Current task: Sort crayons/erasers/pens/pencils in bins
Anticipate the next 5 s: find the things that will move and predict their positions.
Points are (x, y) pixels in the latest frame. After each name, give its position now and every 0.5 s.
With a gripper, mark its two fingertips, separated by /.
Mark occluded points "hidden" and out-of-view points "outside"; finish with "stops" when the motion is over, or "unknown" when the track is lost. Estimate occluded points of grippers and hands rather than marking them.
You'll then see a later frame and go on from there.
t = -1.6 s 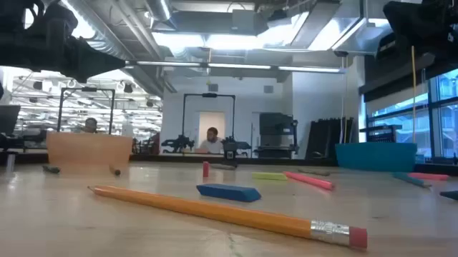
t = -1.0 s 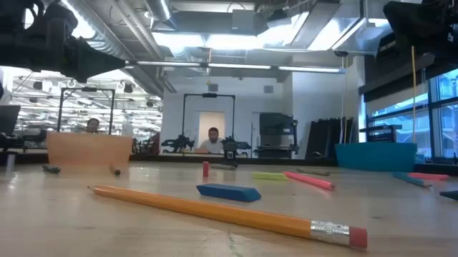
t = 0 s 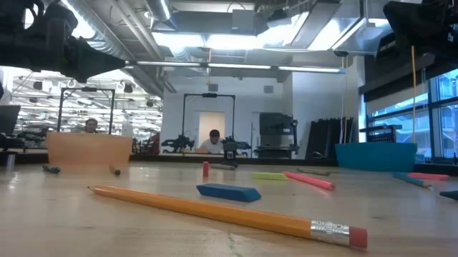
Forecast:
robot's left gripper: (126, 66)/(126, 66) (126, 66)/(126, 66) (126, 66)/(126, 66) (126, 67)/(126, 67) (127, 57)/(127, 57) (124, 74)/(126, 73) (116, 64)/(119, 62) (147, 67)/(150, 64) (193, 88)/(197, 85) (224, 119)/(228, 117) (229, 145)/(230, 144)
robot's right gripper: (388, 6)/(385, 8) (388, 6)/(385, 8) (389, 4)/(386, 6) outside (371, 6)/(370, 8) (353, 60)/(354, 61) (337, 61)/(338, 62) (317, 75)/(318, 75) (318, 83)/(319, 83) (316, 83)/(317, 84) (311, 84)/(312, 84)

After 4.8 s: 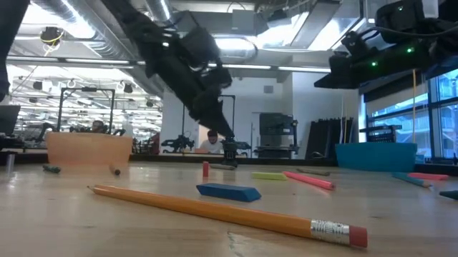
gray pencil: (223, 166) (223, 166) (223, 166) (222, 166) (219, 167) (217, 167) (215, 167) stops
robot's left gripper: (230, 140)/(231, 140) (224, 148)/(224, 148) (231, 144)/(231, 145) (226, 154)/(222, 155) (220, 171)/(214, 172) (212, 172)/(212, 172) (210, 168)/(211, 168) (188, 120)/(189, 120) (203, 131)/(204, 131) (206, 167)/(208, 168) (200, 169)/(201, 169)
robot's right gripper: (314, 85)/(314, 85) (308, 84)/(313, 86) (308, 83)/(315, 86) (308, 84)/(315, 87) (304, 68)/(310, 73) (301, 61)/(305, 68) (302, 70)/(305, 79) (302, 67)/(304, 77) (302, 70)/(306, 79) (304, 76)/(308, 85) (305, 77)/(308, 87)

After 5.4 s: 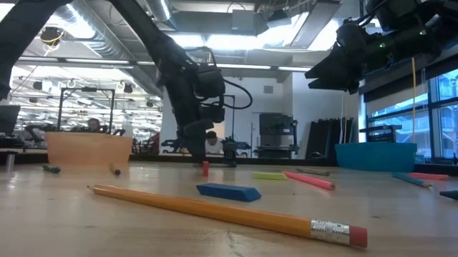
gray pencil: (212, 165) (168, 151) (124, 137) hidden hidden hidden hidden hidden hidden hidden hidden
robot's left gripper: (201, 167)/(201, 167) (175, 130)/(175, 130) (124, 107)/(124, 107) (92, 140)/(93, 141) (97, 144)/(101, 146) (164, 106)/(166, 106) (250, 108)/(250, 107) (300, 127)/(296, 128) (304, 173)/(298, 176) (303, 183)/(296, 186) (297, 189)/(297, 189)
robot's right gripper: (305, 77)/(308, 86) (305, 77)/(308, 86) (306, 81)/(310, 90) (306, 81)/(310, 90) (306, 80)/(310, 91) (324, 51)/(323, 65) (331, 42)/(331, 56) (338, 29)/(335, 47) (341, 19)/(338, 37) stops

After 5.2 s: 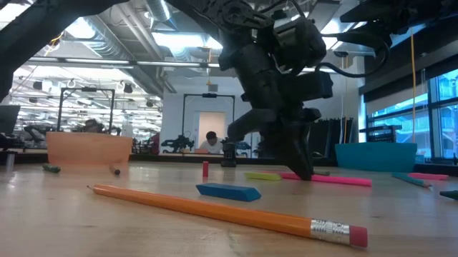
pink pencil: (316, 178) (282, 131) (214, 73) (120, 48) (62, 80) (218, 106) (334, 112) (408, 73) (452, 50) hidden hidden
robot's left gripper: (301, 186)/(301, 186) (281, 130)/(281, 130) (225, 73)/(225, 73) (117, 47)/(117, 47) (72, 84)/(73, 84) (231, 105)/(231, 104) (342, 107)/(343, 106) (439, 81)/(440, 80) outside outside outside
robot's right gripper: (341, 20)/(337, 38) (339, 27)/(338, 42) (350, 20)/(347, 37) (354, 14)/(350, 32) (353, 6)/(349, 25) outside/(348, 18) outside/(349, 17) outside outside outside outside

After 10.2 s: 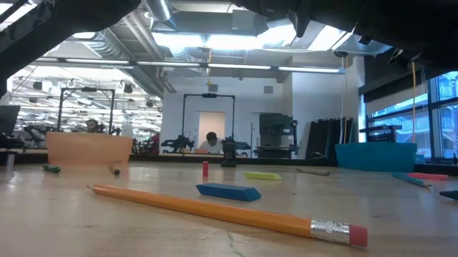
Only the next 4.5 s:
robot's left gripper: outside outside outside (438, 105)/(453, 105) (397, 120)/(412, 118) (393, 142)/(410, 140) (401, 158)/(421, 158) (394, 169)/(412, 172) (411, 163)/(431, 163) (399, 182)/(417, 186)
robot's right gripper: outside outside outside outside (399, 51)/(410, 54) (361, 16)/(371, 22) (364, 15)/(373, 22) stops

